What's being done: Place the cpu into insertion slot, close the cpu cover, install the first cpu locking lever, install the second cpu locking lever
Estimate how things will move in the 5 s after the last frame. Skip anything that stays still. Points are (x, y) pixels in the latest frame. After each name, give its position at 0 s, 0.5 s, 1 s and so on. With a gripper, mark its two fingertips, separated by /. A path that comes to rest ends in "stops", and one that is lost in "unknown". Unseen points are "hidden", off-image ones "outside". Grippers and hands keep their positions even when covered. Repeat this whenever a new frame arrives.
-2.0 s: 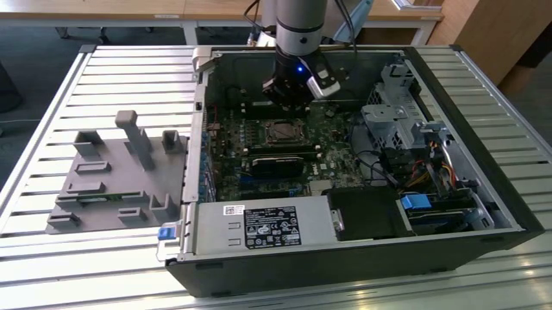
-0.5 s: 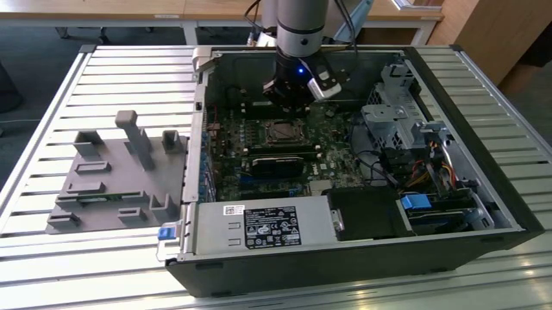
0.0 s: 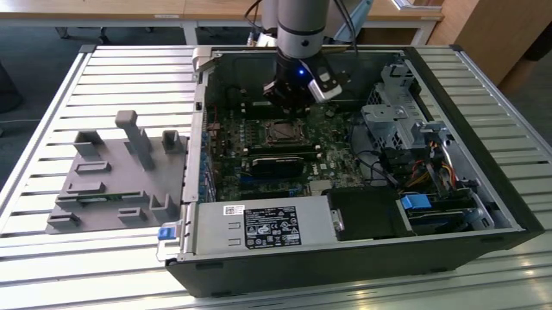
gripper: (294, 131)/(294, 131) (295, 133)/(295, 133) (295, 131)/(295, 131) (296, 127)/(295, 127) (297, 130)/(296, 130) (298, 135)/(298, 135) (298, 136)/(298, 136) (298, 138)/(298, 138) (299, 141)/(298, 141) (300, 144)/(300, 144) (301, 146)/(300, 146)

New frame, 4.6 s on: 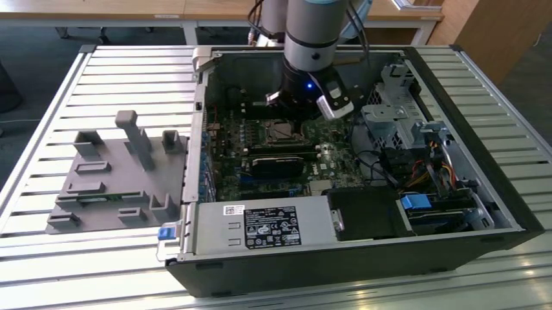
gripper: (300, 144)/(300, 144) (301, 147)/(300, 147) (297, 148)/(296, 148) (289, 149)/(289, 149) (285, 150)/(285, 150) (284, 153)/(284, 153) (283, 153)/(283, 153) (283, 154)/(282, 154) (278, 155)/(278, 155) stops

